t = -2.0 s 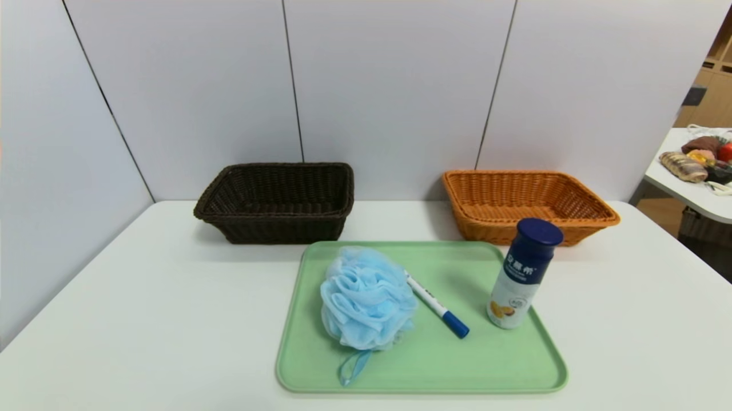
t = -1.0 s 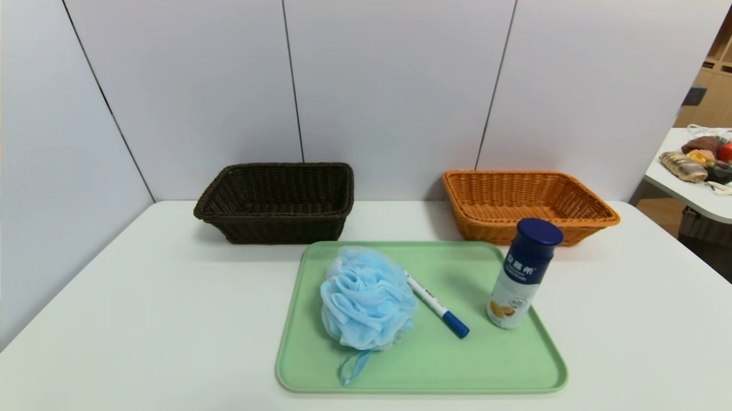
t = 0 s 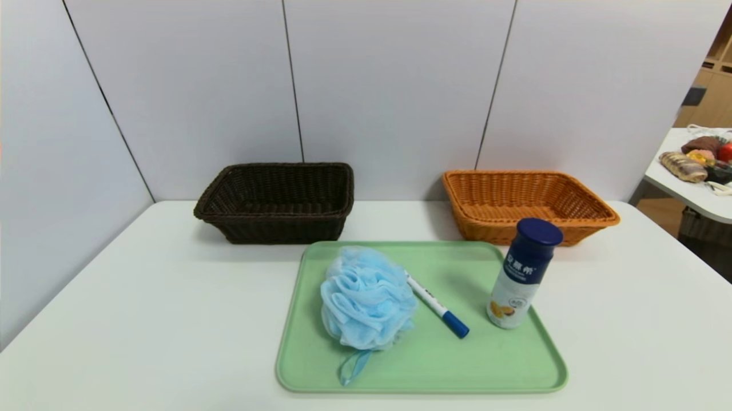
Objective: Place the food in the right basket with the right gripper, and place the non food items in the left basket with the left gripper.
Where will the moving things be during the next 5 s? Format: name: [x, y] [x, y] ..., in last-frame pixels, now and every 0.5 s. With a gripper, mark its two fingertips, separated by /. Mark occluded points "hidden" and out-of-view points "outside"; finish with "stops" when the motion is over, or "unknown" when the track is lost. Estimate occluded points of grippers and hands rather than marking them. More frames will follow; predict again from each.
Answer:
robot's left gripper: outside outside/[61, 346] [88, 275]/[146, 296] [143, 276]/[183, 303] [204, 261]/[239, 294] [270, 248]/[310, 272] [301, 256]/[352, 275] [322, 259]/[380, 271] [331, 272]/[389, 281] [340, 282]/[395, 292] [359, 283]/[383, 288]
robot's right gripper: outside outside [708, 362]/outside [658, 348]/[717, 327] [622, 339]/[675, 314] [596, 326]/[646, 306] [586, 324]/[636, 307] stops

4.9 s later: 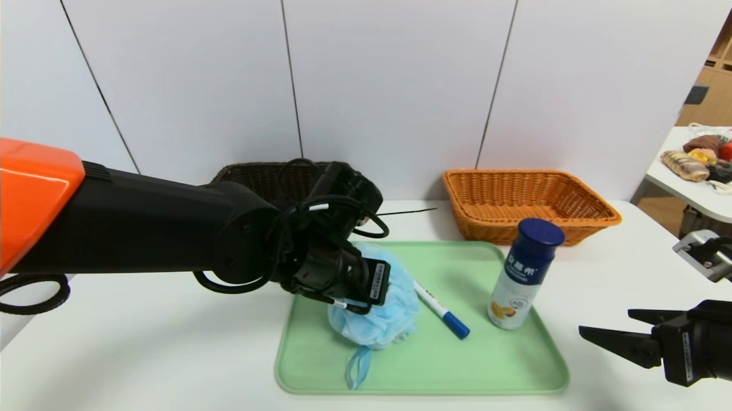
blue bath pouf: [372, 298] [359, 277] [322, 187] [292, 125] [280, 158] [280, 173] [284, 186] [285, 191] [284, 191] hidden hidden
robot's left gripper: [357, 283]/[384, 288] [356, 259]/[364, 260] [302, 167]/[309, 168] [287, 114]/[293, 114] [275, 149]/[281, 150] [277, 164]/[282, 164] [272, 165]/[290, 166] [260, 157]/[294, 160] [248, 146]/[295, 151] [290, 203]/[345, 215] [336, 252]/[400, 267]

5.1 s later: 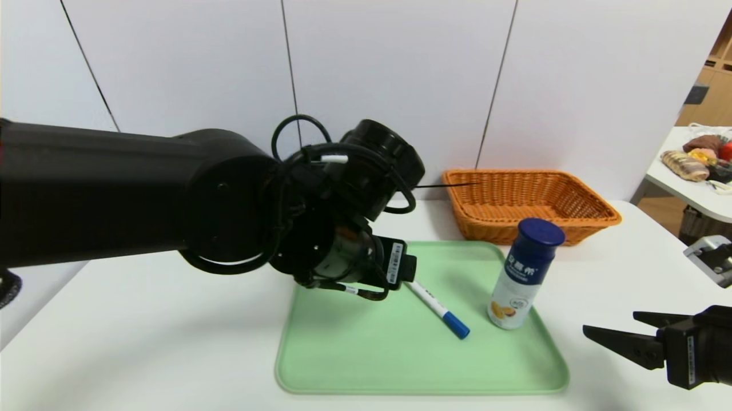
white marker with blue cap: [433, 304] [433, 304] [433, 304] [433, 304] [433, 304] [433, 304] [426, 309] [406, 310] [339, 253] [273, 196] [244, 177]
robot's left gripper: [344, 257]/[409, 271] [373, 269]/[437, 278] [383, 278]/[444, 284] [383, 286]/[441, 288] [384, 289]/[441, 292] [383, 290]/[440, 294] [400, 293]/[424, 295] [408, 293]/[414, 293] [367, 227]/[373, 227] [266, 161]/[272, 162] [256, 167]/[260, 169]

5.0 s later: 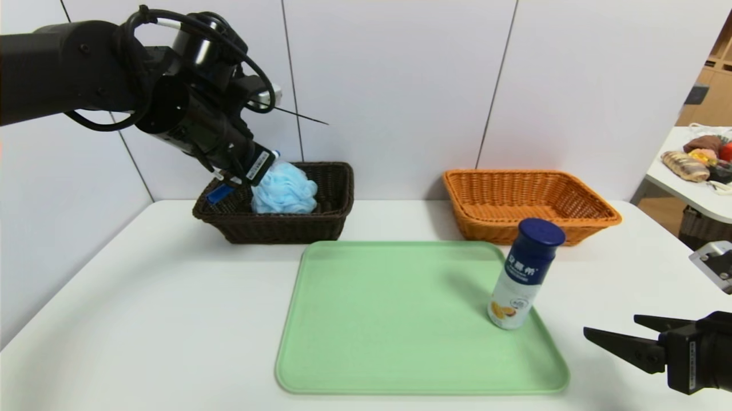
white marker with blue cap: [244, 177] [255, 174] [269, 191] [272, 201] [270, 215] hidden hidden hidden hidden hidden hidden
robot's left gripper: [256, 167]/[260, 169] [271, 169]/[273, 173] [285, 189]/[285, 193] [286, 192]/[288, 205] [282, 177]/[290, 208] [275, 159]/[301, 185] [262, 172]/[304, 184] [232, 273]/[288, 283] [261, 271]/[310, 302] [280, 263]/[327, 294] [284, 266]/[331, 299]
robot's right gripper: [590, 326]/[642, 315] [590, 327]/[642, 316] [590, 327]/[642, 316] [591, 331]/[643, 320] [592, 331]/[644, 320] [594, 329]/[646, 317] [593, 329]/[645, 317] [596, 333]/[647, 319] [598, 338]/[649, 321] [584, 308]/[632, 290] [558, 279]/[607, 268]

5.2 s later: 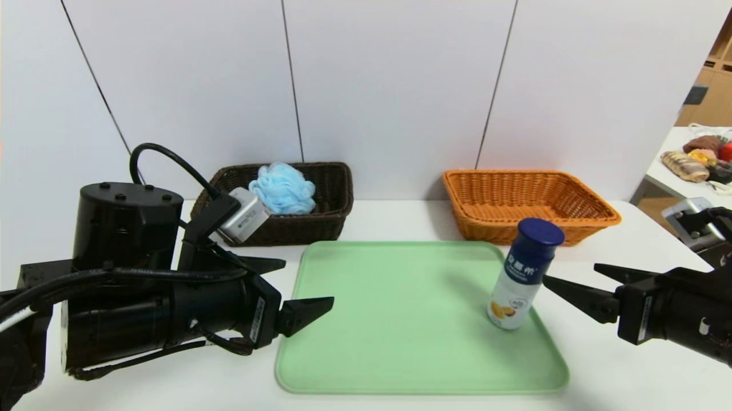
blue and white yogurt bottle: [524, 274] [524, 274] [524, 274] [524, 274] [524, 274] [524, 274] [524, 274] [524, 274] [524, 274] [526, 271] [529, 255]
robot's right gripper: [550, 274]/[601, 264] [529, 267]/[583, 256] [505, 257]/[560, 246] [498, 254]/[553, 248] [496, 258]/[552, 253] [495, 264]/[551, 259] [492, 264]/[548, 259] [493, 259]/[550, 255] [506, 258]/[538, 256] [510, 257]/[535, 256] [517, 232]/[542, 231]

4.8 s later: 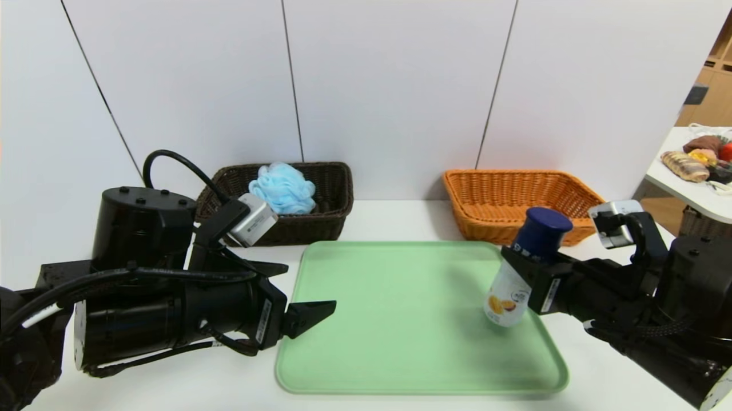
blue and white yogurt bottle: [526, 267] [529, 233] [531, 191] [539, 162] [539, 157] [539, 151] [535, 155] [526, 172] [525, 177] stops
robot's right gripper: [514, 245]/[538, 243] [519, 213]/[544, 212] [518, 168]/[544, 168] [538, 130]/[564, 132] [543, 127]/[569, 129] [540, 129]/[564, 131] [530, 135]/[553, 136] [521, 157]/[542, 157] [516, 161]/[541, 162] [511, 158]/[551, 159] [517, 157]/[565, 157]

